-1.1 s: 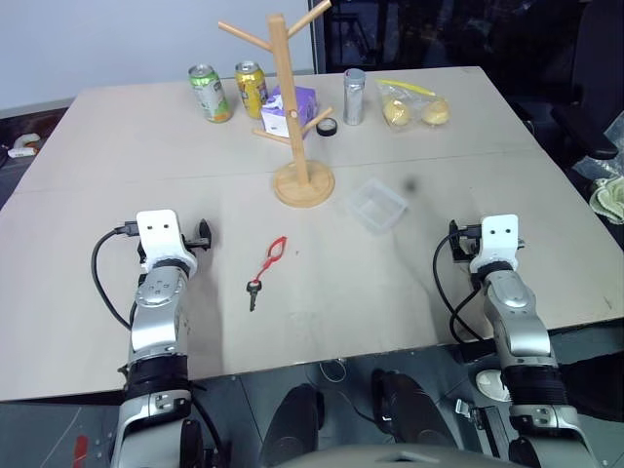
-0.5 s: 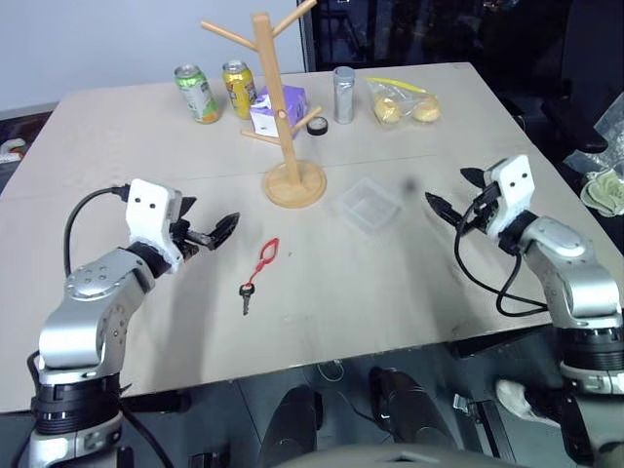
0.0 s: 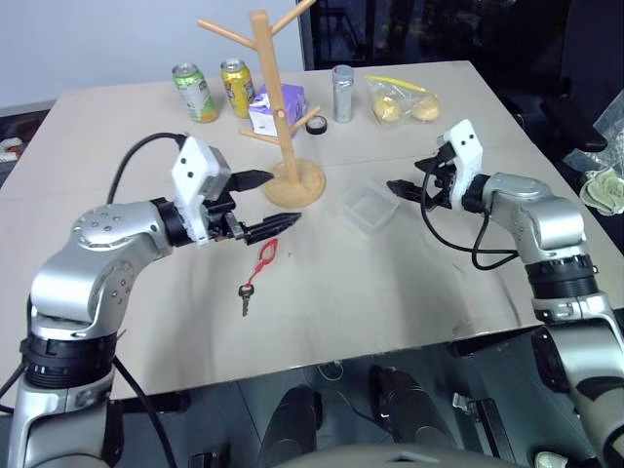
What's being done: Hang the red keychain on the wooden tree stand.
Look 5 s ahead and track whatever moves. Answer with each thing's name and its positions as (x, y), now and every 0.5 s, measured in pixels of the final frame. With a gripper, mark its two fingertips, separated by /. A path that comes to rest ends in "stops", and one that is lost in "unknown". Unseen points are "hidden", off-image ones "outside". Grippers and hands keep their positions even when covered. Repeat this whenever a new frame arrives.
clear plastic container: (369, 207) (371, 207) (382, 201) (418, 182) (472, 177) (471, 176) (485, 181) (482, 181) (482, 181) (486, 182) (489, 182)
red keychain with key: (256, 275) (256, 275) (257, 275) (257, 275) (250, 279) (250, 279) (263, 271) (259, 273) (258, 270) (263, 212) (275, 131)
left gripper: (302, 214)/(275, 175) (310, 230)/(287, 192) (312, 230)/(287, 193) (319, 224)/(294, 186) (337, 221)/(315, 181) (319, 222)/(293, 185) (263, 264)/(224, 248) (270, 275)/(235, 257) (264, 264)/(249, 256) (267, 207)/(263, 204) (278, 131)/(273, 126)
right gripper: (386, 182)/(413, 164) (373, 200)/(393, 184) (384, 198)/(392, 194) (423, 181)/(427, 177) (474, 181)/(478, 176) (470, 141)/(499, 105) (359, 237)/(377, 198) (361, 252)/(374, 209) (361, 252)/(377, 209) (361, 229)/(381, 186) (357, 198)/(385, 155)

